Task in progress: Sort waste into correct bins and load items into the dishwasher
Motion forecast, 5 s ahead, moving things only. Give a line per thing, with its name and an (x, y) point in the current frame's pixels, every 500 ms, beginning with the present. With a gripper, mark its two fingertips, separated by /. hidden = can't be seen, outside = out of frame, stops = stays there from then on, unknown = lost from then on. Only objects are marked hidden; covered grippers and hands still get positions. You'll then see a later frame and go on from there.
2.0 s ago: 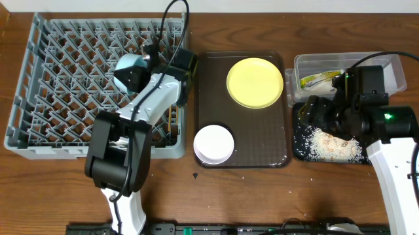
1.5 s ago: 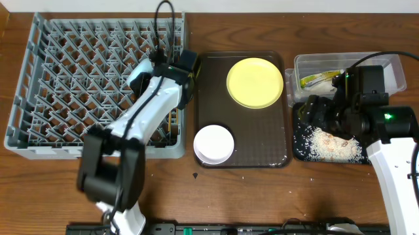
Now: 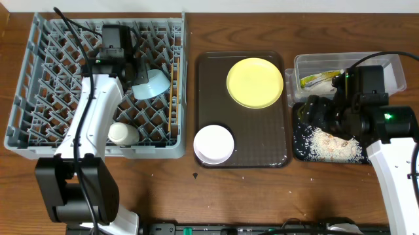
pale pink bowl: (213, 144) (213, 144) (213, 144) (216, 144) (221, 142) (225, 140) (227, 140) (229, 138) (223, 137) (222, 137) (220, 135)
robot's left gripper: (133, 73)/(135, 72) (144, 84)/(145, 84) (139, 84)/(150, 83) (207, 114)/(213, 115) (234, 141)/(241, 143) (229, 139)/(242, 144) (204, 132)/(215, 134) (212, 138)/(213, 138) (150, 85)/(152, 85) (204, 119)/(214, 121) (210, 136)/(215, 137)

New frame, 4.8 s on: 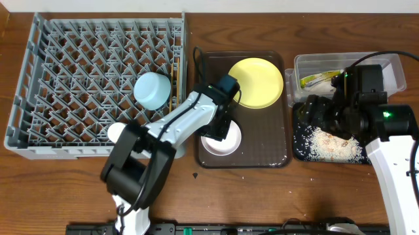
pale pink bowl: (221, 136) (222, 134) (229, 133) (231, 133) (231, 133) (223, 118) (207, 94) (160, 89) (120, 86) (80, 84) (82, 80)
robot's left gripper: (208, 133)/(218, 136) (222, 133)/(228, 135) (246, 140)/(252, 143) (204, 111)/(219, 113) (212, 127)/(219, 129) (218, 132)/(219, 132) (184, 91)/(185, 91) (88, 84)/(89, 84) (60, 76)/(62, 76) (71, 79)/(72, 79) (79, 74)/(80, 74)

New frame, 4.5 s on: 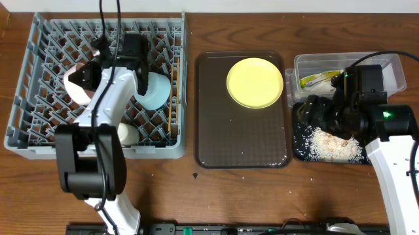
pale pink bowl: (80, 84) (82, 80) (85, 81) (87, 86) (90, 85) (98, 84) (100, 82) (108, 84) (114, 86) stops
robot's left gripper: (71, 79)/(72, 79) (79, 74)/(80, 74) (77, 76)/(78, 76) (80, 81)/(81, 82) (84, 79)/(92, 81) (88, 73)/(99, 74) (89, 68)/(103, 68) (108, 58)/(126, 61) (137, 72)/(163, 77) (192, 102)/(218, 107) (188, 112)/(215, 116)
robot's right gripper: (299, 111)/(324, 122) (299, 111)/(324, 122) (299, 111)/(324, 122) (299, 112)/(324, 122) (299, 111)/(324, 121) (299, 111)/(324, 121) (299, 111)/(324, 121) (299, 111)/(324, 121) (298, 106)/(320, 114) (266, 108)/(282, 114) (257, 107)/(270, 117)

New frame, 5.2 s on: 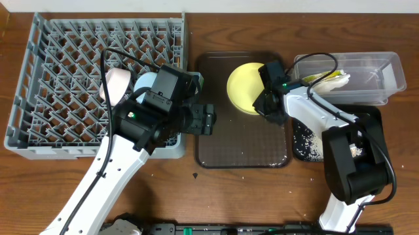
yellow plate: (254, 89) (245, 95) (217, 94) (148, 80) (87, 69) (77, 73) hidden hidden hidden hidden hidden
robot's left gripper: (187, 112)/(215, 117) (183, 112)/(213, 117) (199, 104)/(226, 108) (187, 100)/(190, 100) (64, 74)/(69, 74) (69, 72)/(73, 74) (80, 75)/(86, 76) (73, 74)/(92, 76) (73, 70)/(76, 71) (73, 66)/(83, 67) (66, 55)/(90, 57)
robot's right gripper: (263, 111)/(267, 114) (274, 98)/(274, 98) (261, 97)/(261, 97) (261, 100)/(271, 97) (263, 102)/(277, 100) (264, 104)/(279, 102) (265, 104)/(280, 102) stops

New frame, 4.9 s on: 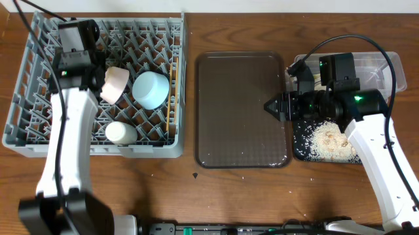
yellow plate: hidden (84, 73) (79, 73) (75, 74) stops
robot's left gripper: (65, 56)/(88, 58) (107, 72)/(140, 77) (103, 106)/(146, 115) (103, 106)/(146, 115) (104, 106)/(147, 115) (104, 106)/(147, 116) (105, 106)/(147, 116) (105, 106)/(147, 116) (82, 120)/(119, 111) (90, 134)/(124, 127) (103, 137)/(133, 130)
robot's right gripper: (265, 106)/(280, 105) (270, 101)/(286, 100) (288, 122)/(321, 106) (292, 123)/(328, 104) (293, 137)/(332, 117) (285, 142)/(320, 126) (281, 146)/(314, 130) stops

